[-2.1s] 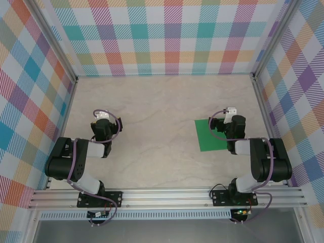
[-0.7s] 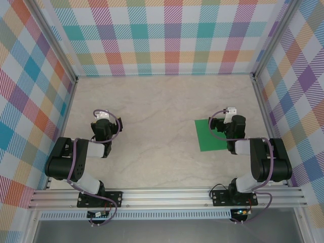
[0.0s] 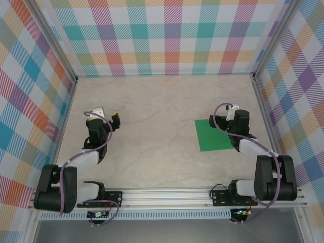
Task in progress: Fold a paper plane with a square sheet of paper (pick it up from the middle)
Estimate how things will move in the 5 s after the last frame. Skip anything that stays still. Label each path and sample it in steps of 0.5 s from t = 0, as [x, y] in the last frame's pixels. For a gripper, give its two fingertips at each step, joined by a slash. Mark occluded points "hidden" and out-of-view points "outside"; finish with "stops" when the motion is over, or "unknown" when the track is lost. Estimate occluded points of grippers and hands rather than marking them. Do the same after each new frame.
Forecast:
green paper sheet: [215, 134] [215, 134] [215, 134] [215, 135] [192, 135] [186, 135] [185, 135] stops
robot's left gripper: [96, 117]/[114, 114] [89, 114]/[107, 107] [97, 122]/[113, 114] [109, 135]/[123, 126] [124, 141]/[136, 132] [143, 148]/[157, 142] [167, 134]/[177, 130] [172, 136]/[181, 132] [170, 138]/[178, 135] stops
robot's right gripper: [212, 116]/[228, 117] [208, 117]/[222, 122] [200, 117]/[211, 125] [196, 130]/[209, 136] [174, 132]/[188, 137] [175, 128]/[189, 134] [194, 129]/[205, 136] [193, 132]/[202, 138] [192, 136]/[200, 142] [193, 129]/[202, 134] [194, 130]/[201, 135]

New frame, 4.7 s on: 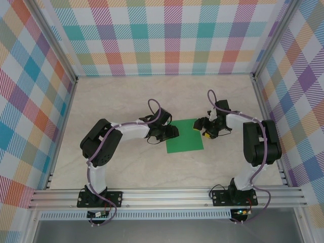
green paper sheet: [183, 136] [183, 136] [183, 135] [183, 135] [182, 135] [181, 135] [179, 135] [178, 135] [179, 136] [177, 135] [175, 134]
robot's left gripper: [170, 138]/[177, 135] [170, 138]/[177, 136] [170, 138]/[177, 136] [170, 138]/[177, 136] [170, 138]/[177, 136] [170, 139]/[179, 137] [175, 137]/[185, 132] [182, 136]/[190, 131] [184, 138]/[189, 136] [184, 138]/[184, 138] [174, 135]/[174, 135]
robot's right gripper: [193, 129]/[202, 134] [194, 130]/[201, 135] [192, 132]/[199, 136] [188, 131]/[195, 137] [187, 124]/[194, 129] [188, 122]/[193, 127] [184, 121]/[189, 127] [183, 120]/[188, 127] [183, 120]/[187, 127] [183, 122]/[188, 129] [186, 124]/[192, 130]

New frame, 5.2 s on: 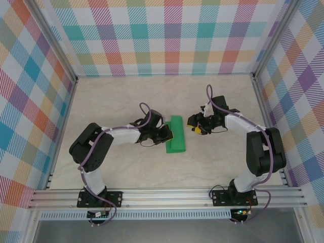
robot's left gripper: [172, 137]/[172, 137] [167, 142]/[167, 142] [167, 139]/[167, 139] [166, 141]/[166, 141] [165, 139]/[168, 138] [165, 135]/[168, 133] [165, 134]/[168, 132] [166, 134]/[168, 133] [167, 134]/[167, 134] stops
robot's right gripper: [186, 125]/[192, 130] [179, 127]/[184, 130] [177, 128]/[180, 130] [175, 130]/[177, 132] [175, 132]/[177, 133] [174, 132]/[177, 133] [175, 132]/[177, 134] [175, 132]/[178, 134] [175, 131]/[179, 133] [176, 127]/[181, 129] [177, 129]/[181, 131]

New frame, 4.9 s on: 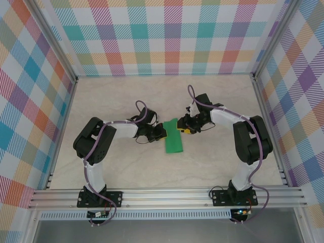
robot's right gripper: [177, 129]/[181, 131] [176, 129]/[181, 132] [175, 130]/[178, 132] [174, 132]/[176, 133] [174, 134]/[176, 135] [174, 135]/[177, 137] [175, 135]/[177, 137] [176, 140]/[178, 141] [176, 144]/[179, 145] [176, 144]/[179, 145] [177, 148]/[179, 149]

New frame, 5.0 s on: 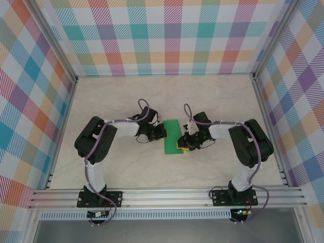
robot's right gripper: [177, 148]/[179, 149] [176, 151]/[179, 151] [177, 151]/[180, 151] [178, 152]/[180, 153] [178, 150]/[180, 151] [174, 131]/[176, 131] [175, 132]/[177, 133] [176, 127]/[178, 128] [175, 121]/[177, 122] stops

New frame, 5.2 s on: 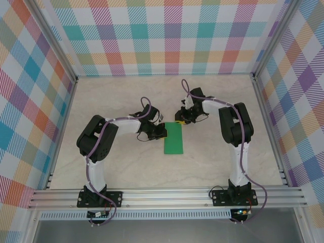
robot's right gripper: [175, 121]/[177, 122] [175, 122]/[178, 123] [175, 119]/[178, 120] [176, 120]/[178, 122] [176, 126]/[179, 127] [177, 129]/[179, 130] [176, 138]/[179, 139] [175, 148]/[178, 149] [175, 151]/[178, 152] [175, 136]/[178, 137] [176, 121]/[179, 122]

